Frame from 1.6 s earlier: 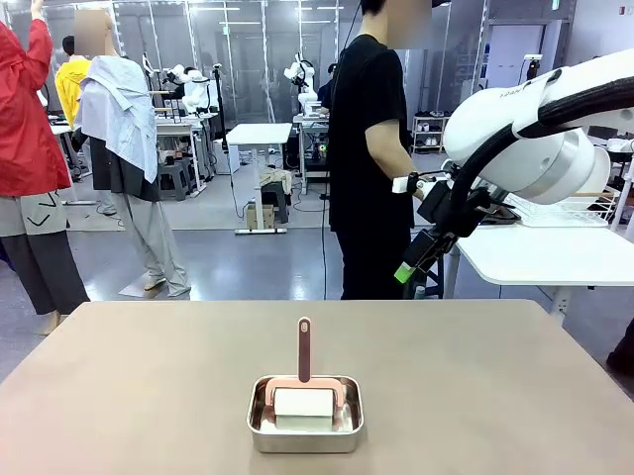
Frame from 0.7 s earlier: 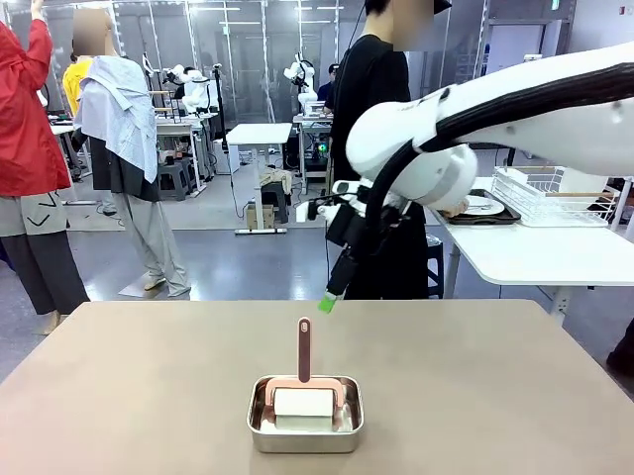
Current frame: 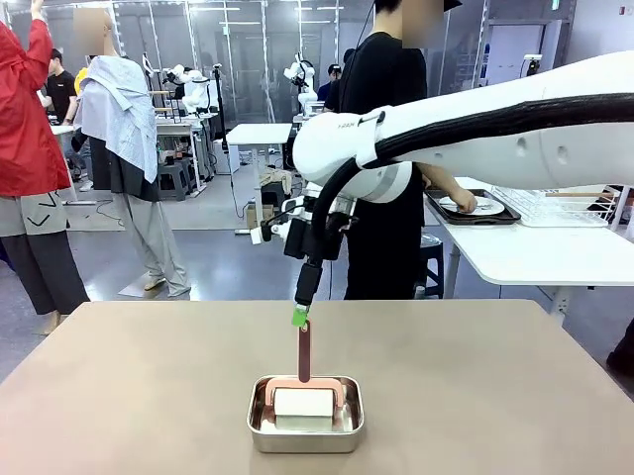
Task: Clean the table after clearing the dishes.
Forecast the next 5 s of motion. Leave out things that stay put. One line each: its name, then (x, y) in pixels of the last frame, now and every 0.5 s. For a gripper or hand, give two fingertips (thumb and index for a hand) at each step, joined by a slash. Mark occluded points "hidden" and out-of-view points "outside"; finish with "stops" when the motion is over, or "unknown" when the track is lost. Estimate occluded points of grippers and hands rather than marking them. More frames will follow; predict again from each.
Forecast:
pink lint roller: (304, 384) (304, 384) (304, 384) (304, 384) (304, 380) (318, 363) (376, 310) (378, 326) (380, 342) (385, 355) (402, 359)
human hand on the left: (475, 202)/(470, 212) outside outside outside outside outside (517, 145)/(520, 153) (497, 152)/(500, 160) (476, 159)/(480, 167) (460, 164)/(464, 171) (459, 155)/(464, 162)
robot's right gripper: (302, 314)/(296, 326) (308, 336)/(303, 349) (307, 351)/(303, 361) (305, 359)/(304, 363) (305, 358)/(303, 362) (309, 336)/(306, 339) (402, 288)/(395, 288) (424, 312)/(415, 309) (406, 320)/(398, 316) (401, 340)/(394, 335) (413, 345)/(406, 340)

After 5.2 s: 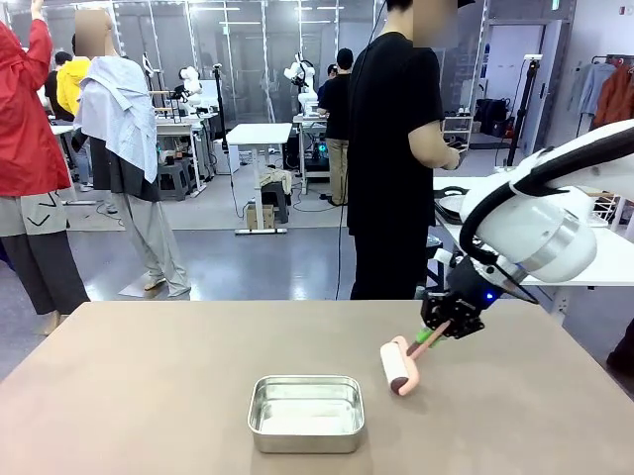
pink lint roller: (409, 360) (425, 360) (441, 360) (458, 360) (476, 360) (508, 362) (562, 358) (595, 324) (601, 304) (600, 298) (600, 298)
white plate: (472, 205) (471, 205) (471, 205) (470, 205) (469, 203) (466, 190) (459, 174) (466, 181) (480, 181) (529, 158) (570, 154)
human hand on the left: (459, 151)/(464, 158) (466, 165)/(470, 173) (474, 178)/(476, 188) (482, 192)/(482, 203) (486, 200)/(484, 211) (472, 182)/(471, 192) (460, 167)/(459, 177) (462, 174)/(457, 184) (476, 174)/(471, 184) (529, 149)/(524, 160) (574, 135)/(574, 149)
robot's right gripper: (429, 345)/(422, 341) (482, 343)/(472, 340) (482, 343)/(472, 340) (483, 341)/(474, 339) (487, 339)/(478, 337) (525, 342)/(516, 339) (586, 343)/(576, 340) (616, 320)/(606, 318) (622, 273)/(611, 272) stops

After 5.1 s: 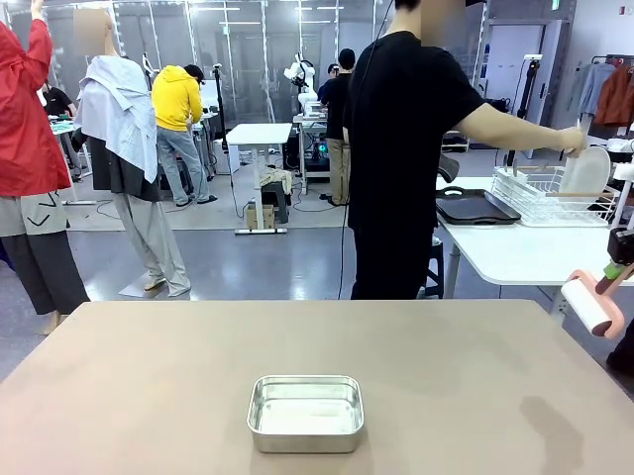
pink lint roller: (600, 298) (525, 261) (376, 293) (343, 304) (333, 321) (304, 370) (311, 387) stops
white plate: (577, 155) (573, 179) (573, 179) (573, 179) (573, 179) (573, 179) (573, 179) hidden (573, 179) stops
human hand on the left: (582, 134)/(582, 148) (573, 145)/(575, 155) (488, 208)/(486, 220) (449, 227)/(444, 237) (421, 233)/(417, 240) (402, 235)/(411, 239) outside (237, 266)/(233, 276) (255, 269)/(252, 279) (272, 278)/(268, 289) (265, 286)/(262, 297)
human hand on the right: outside outside outside outside outside outside outside (363, 259)/(359, 268) (364, 267)/(365, 275) (372, 285)/(377, 293) (367, 295)/(374, 302)
robot's right gripper: (621, 275)/(610, 274) (523, 236)/(515, 237) (364, 269)/(362, 275) (348, 278)/(347, 285) (329, 298)/(328, 306) (304, 344)/(304, 350) (310, 359)/(310, 365) (310, 352)/(309, 369) (310, 338)/(309, 362) (315, 312)/(313, 339) (313, 315)/(312, 342)

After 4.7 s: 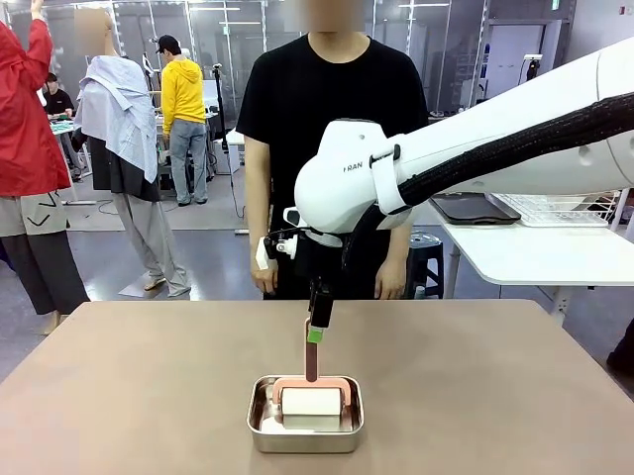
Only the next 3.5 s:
human hand on the left: (274, 284)/(270, 295) (260, 287)/(256, 298) (245, 291)/(241, 301) (247, 292)/(243, 301) (250, 293)/(246, 302) (250, 294)/(246, 304) (249, 297)/(245, 307) (249, 299)/(244, 310)
human hand on the right: (376, 294)/(383, 302) (361, 295)/(368, 303) (346, 296)/(353, 304) (349, 296)/(356, 304) (352, 296)/(358, 304) (337, 235)/(339, 238) (310, 134)/(304, 129) (288, 52)/(276, 42)
robot's right gripper: (314, 314)/(313, 341) (313, 315)/(312, 342) (319, 298)/(313, 321) (477, 247)/(457, 243) outside outside stops

